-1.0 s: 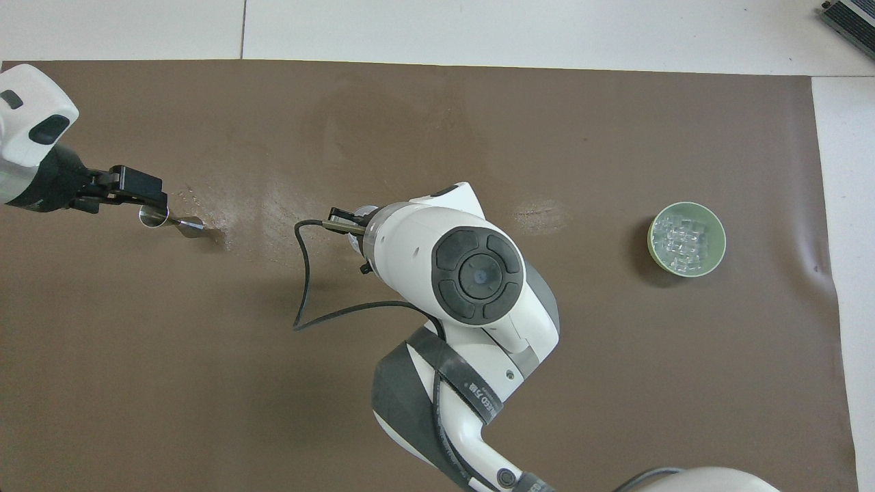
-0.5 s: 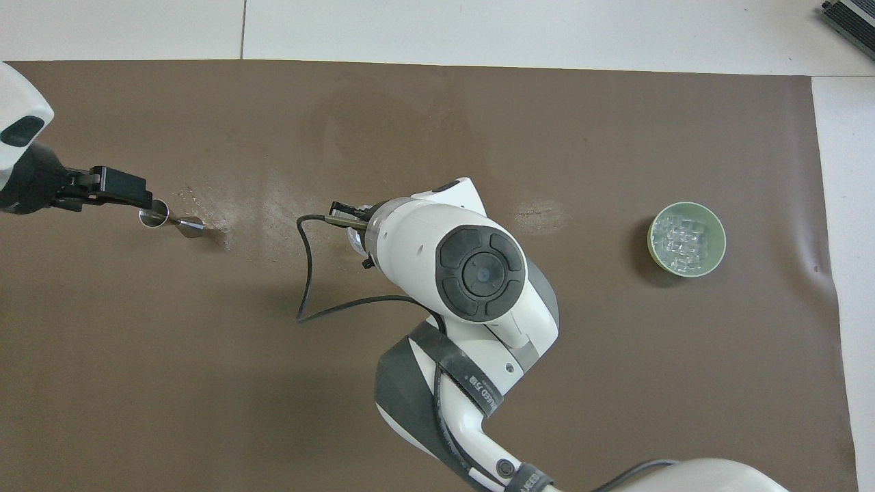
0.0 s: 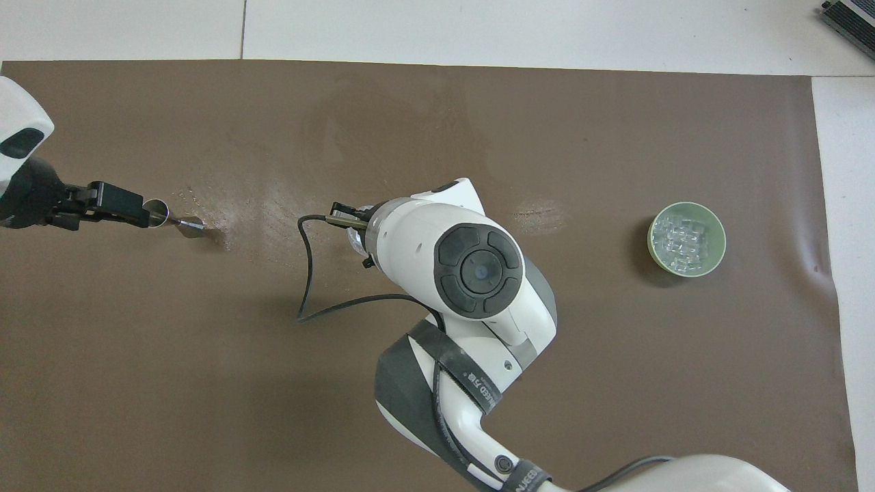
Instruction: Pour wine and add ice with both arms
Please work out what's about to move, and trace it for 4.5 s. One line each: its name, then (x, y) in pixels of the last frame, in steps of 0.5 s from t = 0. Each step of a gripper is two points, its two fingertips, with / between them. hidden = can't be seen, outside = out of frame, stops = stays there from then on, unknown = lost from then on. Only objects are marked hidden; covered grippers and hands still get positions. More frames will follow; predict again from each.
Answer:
robot's left gripper: (139, 219)/(74, 222) (128, 218)/(62, 222) (119, 218)/(49, 221) (87, 212)/(14, 217) (73, 224)/outside (73, 225)/outside (57, 223)/outside (43, 221)/outside stops
robot's right gripper: (376, 222)/(358, 216) (381, 222)/(351, 213) (423, 205)/(366, 186) (526, 186)/(466, 169) (623, 185)/(559, 168) (712, 182)/(645, 165) (774, 201)/(702, 186) (843, 214)/(765, 201) (853, 239)/(774, 228) (859, 237)/(782, 225)

